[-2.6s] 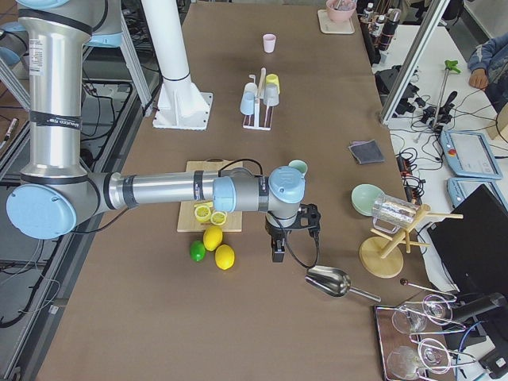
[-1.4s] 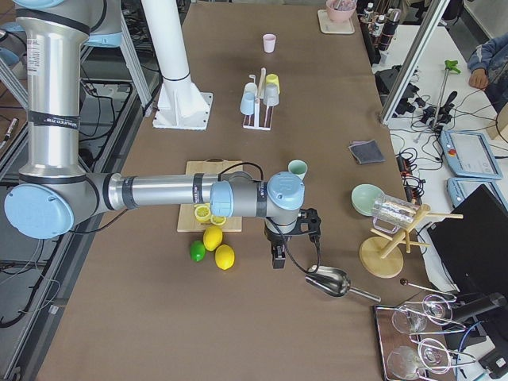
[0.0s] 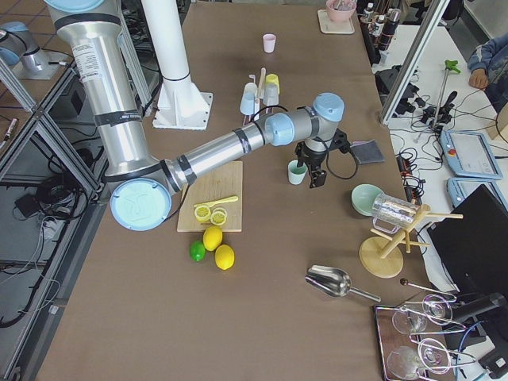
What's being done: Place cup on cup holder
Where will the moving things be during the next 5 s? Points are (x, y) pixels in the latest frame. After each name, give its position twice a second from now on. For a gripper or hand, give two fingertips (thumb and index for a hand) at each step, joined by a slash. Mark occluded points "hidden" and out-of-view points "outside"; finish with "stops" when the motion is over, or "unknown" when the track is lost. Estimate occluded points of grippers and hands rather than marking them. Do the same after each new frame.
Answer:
person's hand: (486, 83)/(481, 88) (486, 83)/(481, 88) (486, 83)/(481, 88) (486, 83)/(481, 88) outside outside outside outside outside outside (505, 67)/(504, 73)
robot's left gripper: outside outside outside outside outside outside outside outside/(296, 5) (296, 15)/(294, 24) (295, 23)/(292, 32) (289, 31)/(285, 40)
robot's right gripper: (300, 163)/(312, 181) (298, 144)/(312, 160) (298, 139)/(313, 154) (300, 140)/(314, 153) (301, 141)/(315, 153) (300, 142)/(315, 153) (296, 142)/(313, 151) (289, 149)/(307, 156) (286, 153)/(305, 160) (288, 158)/(308, 164) (287, 163)/(306, 169)

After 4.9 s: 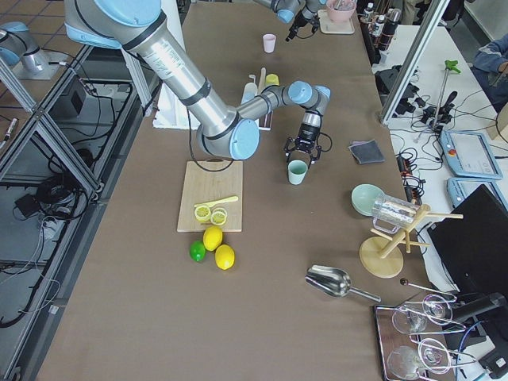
mint green cup: (297, 172) (297, 173) (296, 173) (296, 173) (295, 174) (294, 175) (291, 176) (297, 176) (302, 173) (304, 168) (306, 162)
pink cup: (269, 43) (269, 43) (269, 43) (269, 43) (269, 43) (269, 43) (269, 43) (269, 43) (270, 41) (272, 37) (275, 33)
robot's left gripper: (290, 31)/(286, 40) (287, 34)/(283, 43) (283, 38)/(280, 46) (279, 42)/(276, 50) (274, 44)/(271, 52) (272, 44)/(268, 51) (270, 44)/(266, 52) (270, 44)/(266, 52) (269, 44)/(265, 52) (267, 44)/(265, 50) (271, 38)/(268, 44)
robot's right gripper: (287, 162)/(307, 168) (284, 167)/(303, 173) (283, 171)/(302, 177) (282, 174)/(302, 180) (282, 176)/(301, 182) (281, 179)/(300, 185) (280, 182)/(299, 187) (286, 183)/(301, 187) (295, 182)/(310, 186) (304, 172)/(320, 176) (301, 165)/(318, 170)

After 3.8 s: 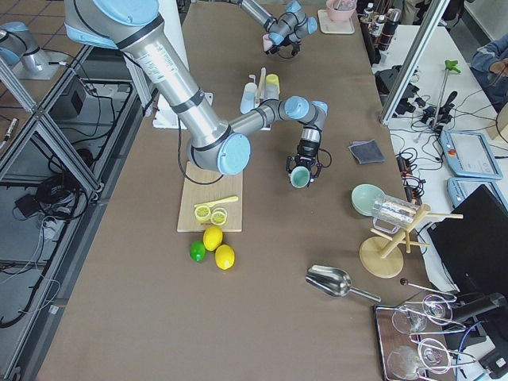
mint green cup: (301, 175) (303, 170) (305, 164) (306, 160) (306, 160) (300, 155) (294, 151) (287, 140) (281, 127) (289, 109) (294, 92)
pink cup: (269, 43) (271, 39) (274, 34) (277, 30) (284, 27) (299, 29) (315, 32) (316, 40) (310, 50) (293, 47) (276, 46)
robot's left gripper: (269, 44)/(266, 52) (268, 45)/(265, 51) (268, 41)/(266, 46) (277, 33)/(273, 38) (285, 31)/(280, 35) (306, 32)/(299, 37) (324, 33)/(315, 40) (328, 46)/(319, 53) (318, 52)/(309, 57) (304, 52)/(293, 54) (287, 46)/(274, 46)
robot's right gripper: (292, 183)/(307, 187) (301, 175)/(317, 180) (303, 168)/(320, 172) (298, 165)/(314, 169) (296, 165)/(313, 168) (293, 159)/(310, 163) (285, 153)/(301, 156) (278, 137)/(294, 140) (277, 119)/(292, 124) (285, 104)/(300, 111) (288, 84)/(302, 93)

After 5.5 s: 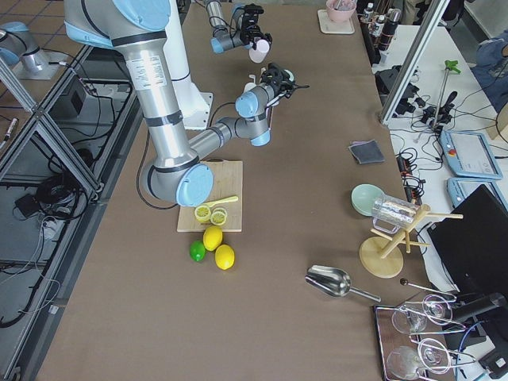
mint green cup: (284, 80) (282, 82) (280, 84) (277, 87) (274, 95) (271, 102) stops
pink cup: (259, 51) (257, 54) (255, 57) (254, 60) (254, 64) (254, 67) (254, 69) (253, 71) hidden hidden hidden
robot's left gripper: (271, 49)/(258, 49) (267, 47)/(255, 48) (265, 52)/(252, 53) (264, 57)/(252, 58) (264, 61)/(252, 62) (265, 64)/(252, 65) (264, 66)/(252, 67) (263, 69)/(251, 70) (264, 69)/(249, 70) (265, 61)/(248, 63) (279, 55)/(262, 58)
robot's right gripper: (282, 72)/(294, 81) (289, 77)/(300, 86) (284, 77)/(295, 85) (277, 78)/(288, 85) (273, 79)/(285, 86) (272, 78)/(285, 88) (271, 77)/(286, 88) (272, 77)/(287, 88) (277, 70)/(293, 81) (277, 69)/(292, 79) (276, 86)/(290, 98)

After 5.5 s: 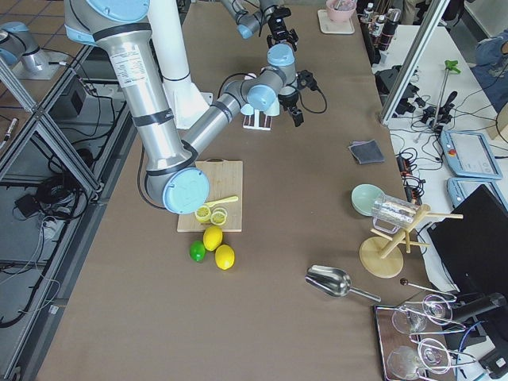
person's hand: outside outside outside (506, 60)/(503, 65) (506, 58)/(503, 63) outside outside outside outside outside (483, 86)/(474, 90)
robot's left gripper: (296, 52)/(281, 56) (306, 45)/(294, 51) (304, 34)/(296, 42) (294, 14)/(292, 23) outside/(277, 4) outside outside outside stops
robot's right gripper: (287, 111)/(298, 125) (294, 156)/(299, 174) (281, 207)/(280, 231) (255, 255)/(253, 283) (250, 267)/(247, 296) stops

